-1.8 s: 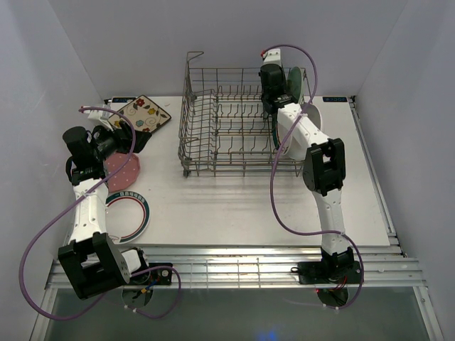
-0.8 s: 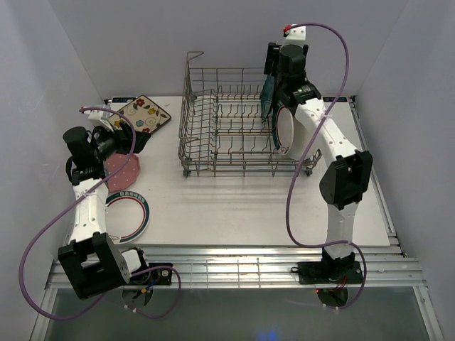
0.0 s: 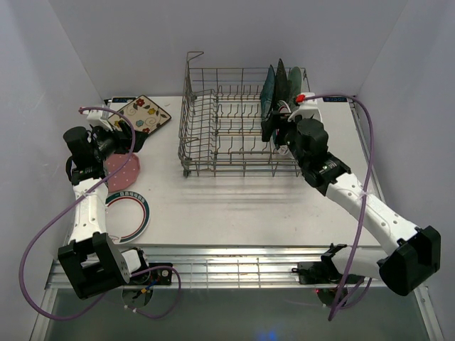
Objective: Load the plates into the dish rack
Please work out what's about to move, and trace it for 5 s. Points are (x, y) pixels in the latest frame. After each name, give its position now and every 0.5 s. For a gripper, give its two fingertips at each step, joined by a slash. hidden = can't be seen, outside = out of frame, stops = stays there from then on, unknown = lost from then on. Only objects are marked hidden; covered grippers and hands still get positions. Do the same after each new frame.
white plate with green and red rim: (123, 217) (123, 217) (123, 217) (123, 217) (123, 217) (123, 217) (123, 217) (123, 217) (126, 217) (128, 217) (140, 216)
robot's left gripper: (128, 132)/(146, 133) (124, 131)/(144, 131) (124, 134)/(143, 132) (117, 136)/(137, 134) (115, 149)/(137, 149) (115, 164)/(138, 167) (98, 180)/(122, 180) (89, 203)/(110, 199) (89, 214)/(108, 211) (96, 217)/(112, 214) (112, 215)/(118, 214)
robot's right gripper: (262, 122)/(284, 121) (253, 160)/(275, 154) (252, 188)/(270, 180) (246, 196)/(262, 186) (243, 199)/(259, 189) (236, 205)/(251, 194) (222, 210)/(236, 198) (218, 210)/(232, 198) (216, 210)/(229, 198) (215, 211)/(228, 199) (212, 211)/(225, 199)

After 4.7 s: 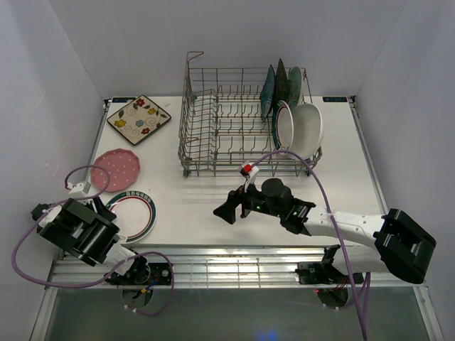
white plate with green and red rim: (129, 217) (141, 216) stops
robot's left gripper: (103, 217)/(115, 215) (114, 213)/(118, 212) (115, 209)/(120, 209) (99, 205)/(112, 204) (103, 210)/(116, 208) (111, 208)/(123, 207) (111, 206)/(124, 205) (116, 204)/(129, 205) (114, 201)/(128, 202) (107, 191)/(122, 193) (108, 189)/(123, 190)
robot's right gripper: (213, 211)/(226, 199) (211, 212)/(223, 200) (203, 216)/(215, 206) (191, 216)/(203, 208) (180, 216)/(192, 212) (171, 213)/(183, 211) (169, 213)/(181, 212) (163, 214)/(175, 213) (160, 211)/(171, 211) (156, 210)/(166, 211) (158, 211)/(165, 211)

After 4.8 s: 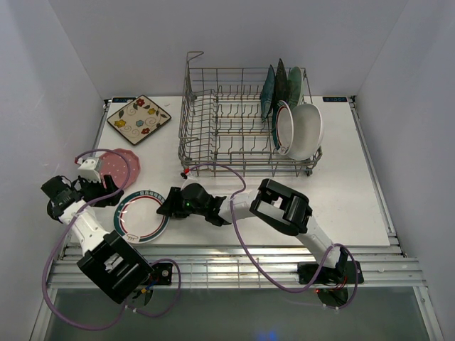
white plate with green and red rim: (141, 217) (139, 219) (148, 214) (165, 200) (167, 189) (163, 162) (179, 132) (219, 105) (247, 99) (263, 102) (264, 116)
robot's right gripper: (158, 211)/(165, 211) (162, 213)/(162, 213) (171, 210)/(171, 210) (186, 194)/(187, 194) (185, 183)/(185, 183) (183, 156)/(183, 156) (203, 131)/(203, 131) (244, 107)/(244, 107) (273, 99)/(273, 99) (274, 105)/(275, 105) (272, 111)/(272, 111)

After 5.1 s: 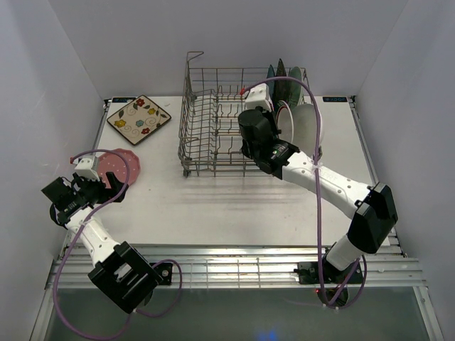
pink polka-dot plate: (115, 170) (115, 170) (115, 170) (115, 170) (115, 170) (115, 170) (115, 170) (115, 170) (115, 170) (118, 170) (127, 170)
robot's left gripper: (105, 183)/(126, 184) (105, 183)/(126, 184) (105, 183)/(126, 184) (106, 184)/(127, 185) (106, 184)/(127, 185) (106, 184)/(127, 185) (98, 186)/(119, 183) (84, 183)/(104, 177) (87, 184)/(104, 179) (95, 184)/(105, 180) (104, 178)/(108, 177)
robot's right gripper: (273, 113)/(273, 113) (274, 119)/(274, 119) (272, 122)/(272, 122) (270, 124)/(270, 124) (267, 125)/(274, 125) (267, 117)/(284, 117) (264, 128)/(287, 127) (260, 134)/(283, 132) (257, 135)/(279, 132) stops

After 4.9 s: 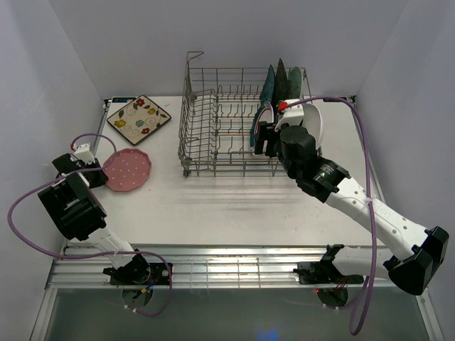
pink polka-dot plate: (127, 170) (132, 173) (138, 178) (144, 186) (151, 195) (155, 199) (157, 201) (156, 201) (155, 200) (153, 199) (156, 202)
robot's left gripper: (103, 178)/(107, 177) (109, 177)/(111, 176) (115, 178)/(117, 178) (120, 178)/(121, 178) (130, 185)/(131, 185) (135, 187)/(136, 187) stops
robot's right gripper: (255, 135)/(276, 132) (250, 140)/(270, 136) (227, 158)/(244, 150) (211, 181)/(226, 173) (199, 200)/(212, 194) (190, 206)/(202, 203) (179, 201)/(191, 199) (172, 200)/(184, 199) (172, 200)/(182, 199) (176, 199)/(177, 198) (178, 199)/(179, 199)

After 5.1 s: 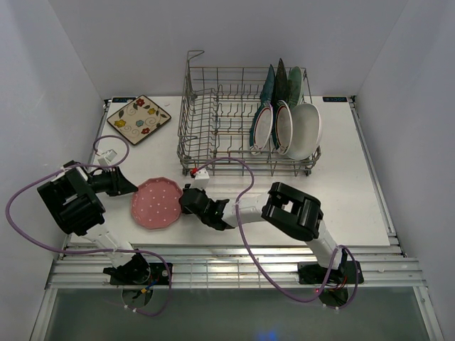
pink polka-dot plate: (157, 203) (165, 205) (176, 201) (186, 196) (187, 185) (190, 165) (199, 136) (221, 101) (242, 85) (251, 82) (253, 82)
robot's left gripper: (135, 188)/(137, 188) (130, 186)/(140, 185) (124, 182)/(138, 182) (124, 182)/(138, 182) (123, 182)/(138, 182) stops
robot's right gripper: (181, 199)/(182, 199) (189, 198)/(190, 198) (199, 189)/(200, 189) (204, 183)/(205, 182) (205, 170)/(206, 170) (208, 148)/(209, 148) (222, 122)/(224, 121) (243, 89)/(244, 89) (253, 79)/(254, 79) (260, 70)/(261, 70) (262, 71)/(262, 70)

